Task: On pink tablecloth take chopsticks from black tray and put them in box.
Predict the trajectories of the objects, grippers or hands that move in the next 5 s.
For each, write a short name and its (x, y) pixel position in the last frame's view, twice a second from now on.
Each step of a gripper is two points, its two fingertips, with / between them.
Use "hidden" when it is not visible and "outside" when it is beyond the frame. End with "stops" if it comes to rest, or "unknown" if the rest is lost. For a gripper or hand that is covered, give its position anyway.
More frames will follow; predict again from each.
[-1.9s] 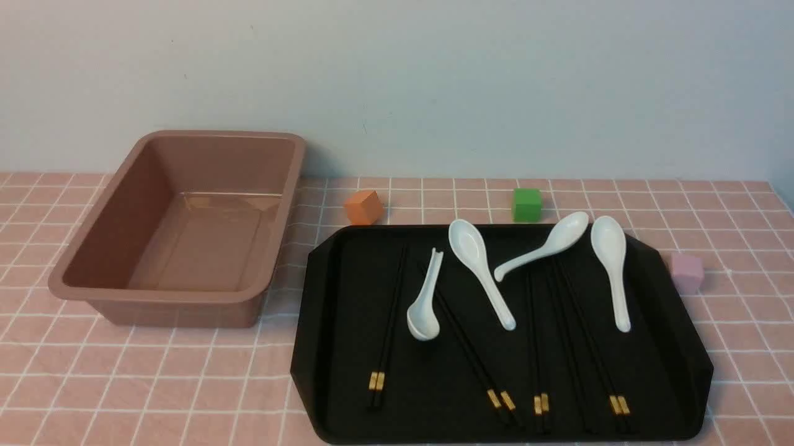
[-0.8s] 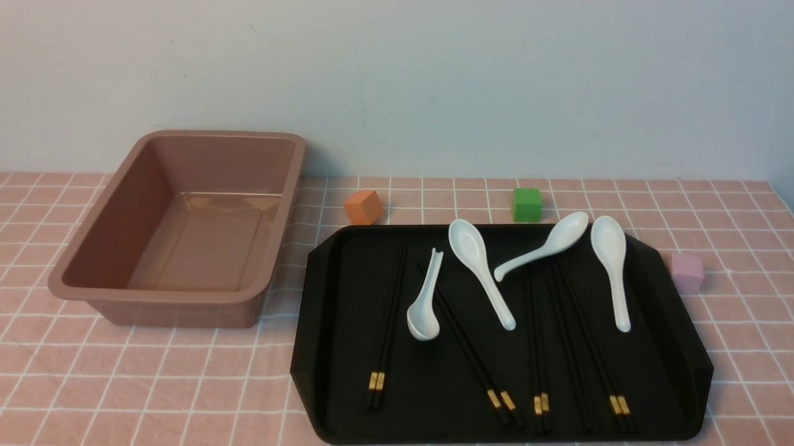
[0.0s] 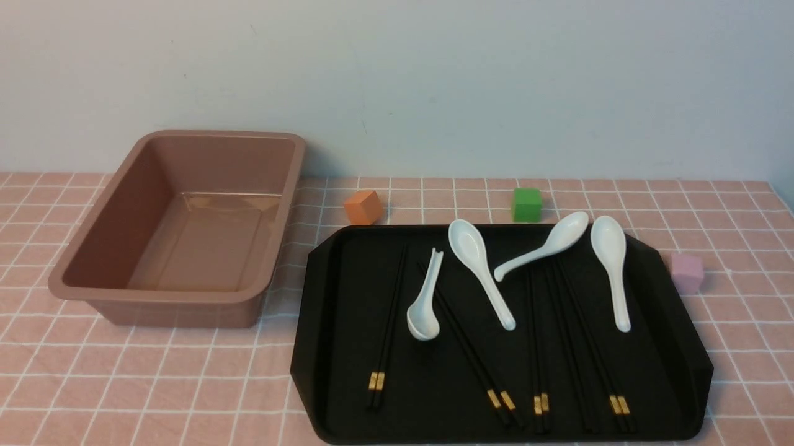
black chopstick with gold band: (386, 327) (386, 327) (386, 327) (386, 327) (386, 327) (386, 327) (386, 327) (386, 327) (386, 327) (387, 326) (370, 289)
black chopstick with gold band: (392, 327) (392, 327) (392, 327) (392, 327) (392, 327) (392, 327) (392, 327) (392, 327) (392, 327) (393, 326) (377, 289)
black chopstick with gold band: (471, 344) (471, 344) (471, 344) (471, 344) (471, 344) (471, 344) (471, 344) (471, 344) (471, 344) (484, 344) (489, 344)
robot's left gripper: outside outside outside outside (153, 387)/(153, 387) (328, 366)/(328, 366) (400, 370)/(402, 371) (370, 353)/(403, 362) (371, 349)/(401, 358) (384, 354)/(395, 356) (361, 321)/(373, 324)

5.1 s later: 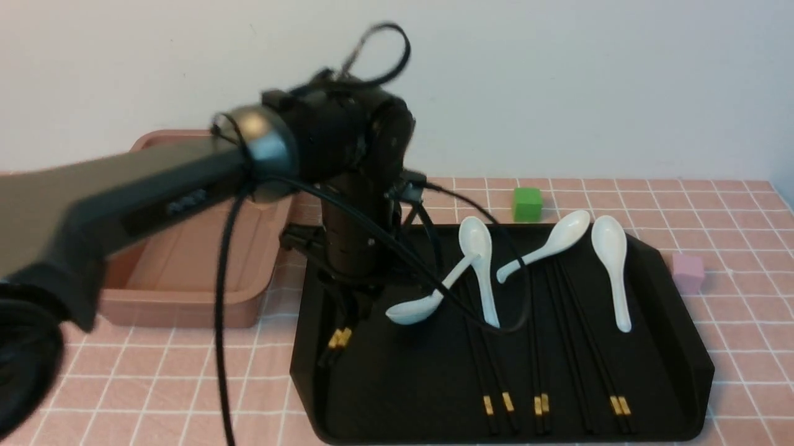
black chopstick with gold band: (366, 280) (248, 213) (210, 205) (206, 247) stops
black chopstick with gold band: (373, 280) (256, 212) (217, 205) (243, 247) stops
robot's left gripper: (356, 305)/(368, 309) (202, 207)/(215, 208) (204, 230)/(216, 231) (180, 233)/(207, 233) (150, 103)/(150, 103) (55, 286)/(55, 286) (22, 381)/(22, 381) (21, 390)/(21, 390) outside outside outside

